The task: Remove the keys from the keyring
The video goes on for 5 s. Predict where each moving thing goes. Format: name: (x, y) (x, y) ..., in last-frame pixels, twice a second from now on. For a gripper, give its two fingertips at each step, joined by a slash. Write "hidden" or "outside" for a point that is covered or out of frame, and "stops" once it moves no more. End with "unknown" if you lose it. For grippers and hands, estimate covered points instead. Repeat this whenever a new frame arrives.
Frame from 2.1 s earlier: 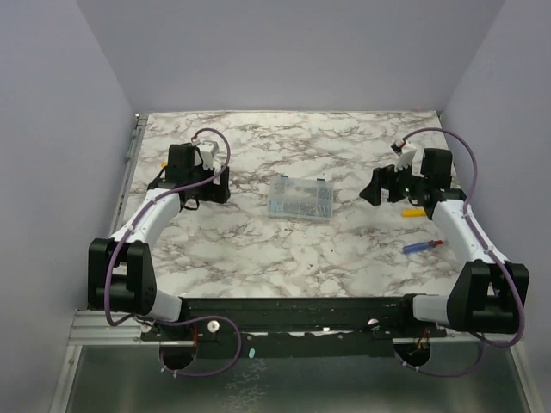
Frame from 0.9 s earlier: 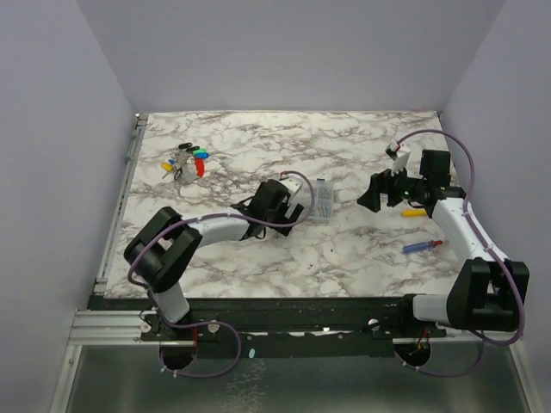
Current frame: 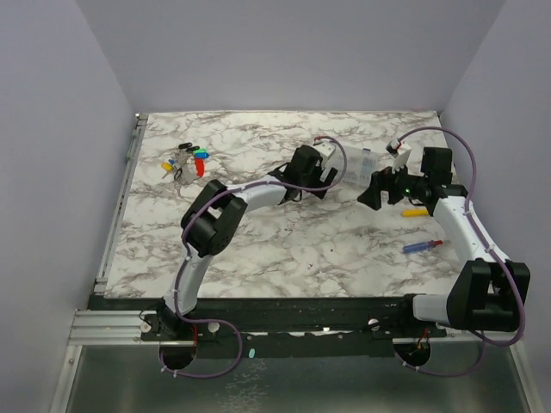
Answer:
red-handled metal keyring with keys: (187, 166) (187, 166) (187, 166) (194, 169) (216, 180) (252, 202) (261, 215) (264, 222) (263, 221) (268, 216) (281, 204)
key with blue tag: (201, 156) (201, 156) hidden (207, 158) (227, 169) (265, 196) (270, 200) (268, 200) (268, 199) (266, 219) (263, 250)
key with green tag: (199, 151) (199, 151) hidden hidden (225, 164) (265, 192) (273, 198) (273, 200) (273, 200) (273, 200) hidden
robot's left gripper: (301, 171)/(324, 185) (238, 161)/(262, 170) (186, 158)/(212, 164) (172, 161)/(192, 165) (214, 179)/(215, 179) (248, 196)/(248, 196) (262, 201)/(262, 201) (266, 202)/(266, 202) (266, 200)/(266, 200) (260, 191)/(270, 192) (250, 148)/(274, 161)
robot's right gripper: (359, 197)/(378, 187) (354, 205)/(370, 193) (349, 211)/(364, 200) (348, 212)/(362, 200) (346, 212)/(359, 200) (332, 210)/(343, 192) (307, 228)/(313, 202) (287, 241)/(289, 215) (279, 235)/(282, 219) (273, 217)/(273, 217) (307, 183)/(307, 183)

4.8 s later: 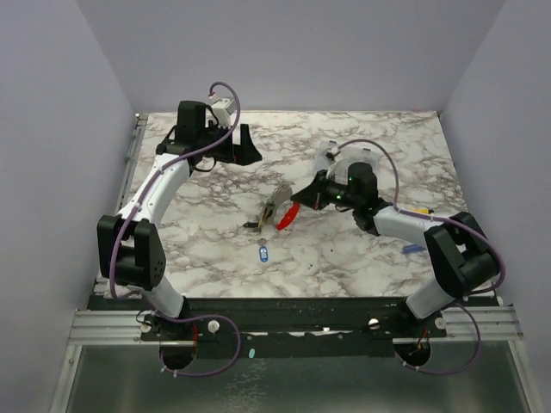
red-handled metal keyring with keys: (278, 209) (285, 196) (297, 186) (291, 187) (282, 178) (289, 197) (295, 211) (300, 220) (302, 220) (300, 210) (302, 205)
robot's left gripper: (240, 152)/(261, 157) (273, 175)/(293, 199) (277, 191)/(289, 217) (273, 195)/(273, 195) (268, 185)/(268, 186) (275, 200)/(276, 201) (280, 214)/(280, 215) (285, 222)/(286, 223) (283, 208)/(286, 220) (266, 196)/(273, 210) (279, 202)/(282, 210)
robot's right gripper: (292, 196)/(292, 196) (306, 181)/(306, 181) (306, 179)/(307, 180) (306, 179)/(306, 179) (312, 171)/(317, 184) (322, 187)/(329, 174) (321, 211)/(321, 196) (310, 218)/(310, 212) (309, 214)/(309, 213) (311, 198)/(311, 198) (311, 197)/(311, 196)

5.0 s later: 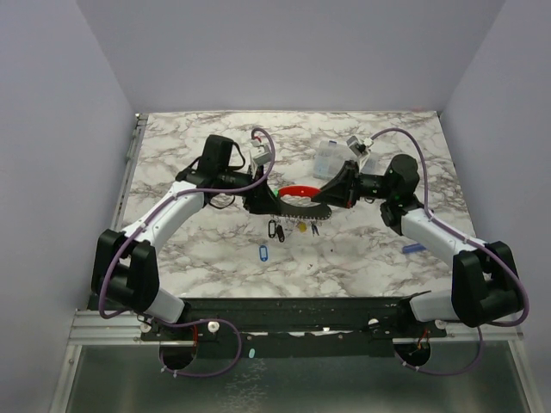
red-handled metal keyring with keys: (302, 205) (306, 210) (317, 231) (317, 233) (316, 232) (316, 231) (316, 230) (315, 230) (316, 230) (316, 232) (314, 236)
robot's left gripper: (280, 203)/(282, 210) (283, 212)/(283, 212) (298, 235)/(298, 235) (299, 236)/(299, 238) (279, 209)/(282, 227) (285, 220)/(285, 235) (287, 228)/(287, 236) (287, 233)/(287, 234) (281, 235)/(281, 236) (276, 235)/(275, 236) (275, 230)/(275, 231)
robot's right gripper: (311, 197)/(311, 196) (314, 203)/(313, 187) (313, 231)/(308, 217) (305, 233)/(305, 233) (303, 225)/(303, 224) (302, 223)/(302, 222) (302, 222)/(302, 221) (302, 222)/(302, 221) (303, 223)/(302, 222) (303, 224)/(303, 223) (304, 231)/(304, 230)

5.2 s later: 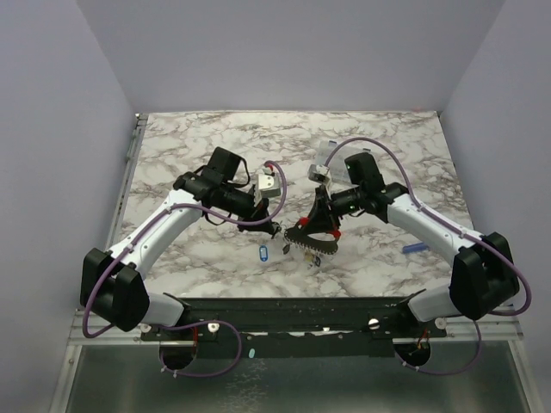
red-handled metal keyring with keys: (313, 238) (305, 236) (296, 233) (287, 230) (292, 227) (293, 231) (294, 241) (294, 240) (299, 230) (293, 231) (293, 236)
robot's left gripper: (274, 228)/(274, 229) (277, 221)/(277, 222) (277, 207)/(277, 208) (287, 204)/(287, 206) (288, 210)/(288, 211) (289, 211)/(289, 212) (291, 212)/(292, 213) (292, 212)/(292, 213) (295, 210)/(295, 212) (290, 209)/(290, 210) (290, 214)/(291, 216)
robot's right gripper: (302, 231)/(302, 230) (301, 235)/(301, 234) (303, 241)/(302, 233) (300, 229)/(299, 221) (298, 221)/(297, 214) (297, 218)/(297, 213) (297, 215)/(296, 212) (300, 222)/(300, 218) (299, 218)/(299, 217) (299, 218)/(299, 217) (300, 223)/(299, 211)

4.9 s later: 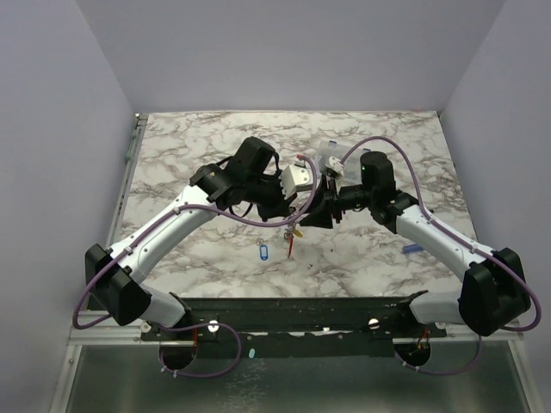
red-handled metal keyring with keys: (292, 236) (298, 237) (299, 240) (297, 240) (294, 233) (293, 237) (282, 240) stops
robot's left gripper: (289, 213)/(290, 214) (292, 217)/(292, 218) (290, 217)/(290, 218) (289, 215)/(289, 216) (285, 207)/(286, 209) (286, 213)/(286, 214) (278, 224)/(278, 225) (277, 224)/(277, 225) (278, 222)/(279, 223) stops
robot's right gripper: (300, 222)/(299, 211) (299, 220)/(298, 216) (298, 217)/(298, 217) (298, 215)/(298, 215) (298, 207)/(298, 207) (299, 213)/(299, 213) (297, 205)/(297, 205) (300, 222)/(299, 210) (294, 228)/(292, 219) (286, 227)/(284, 220) (285, 222)/(285, 222)

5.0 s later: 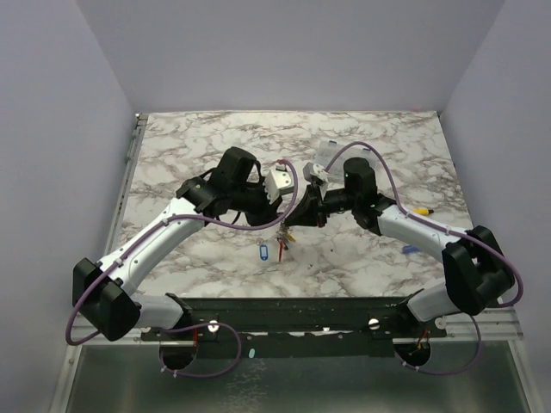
red-handled metal keyring with keys: (283, 241) (289, 243) (292, 246) (292, 249) (287, 248) (285, 246) (289, 246) (291, 246) (290, 243) stops
robot's left gripper: (278, 218)/(279, 219) (270, 210)/(272, 227) (282, 223)/(282, 249) (289, 234)/(289, 236) (282, 232)/(282, 233) (283, 233)/(283, 237) (284, 235)/(284, 236) (280, 235)/(280, 236) (279, 231)/(279, 232) (281, 222)/(281, 223) (281, 215)/(281, 216)

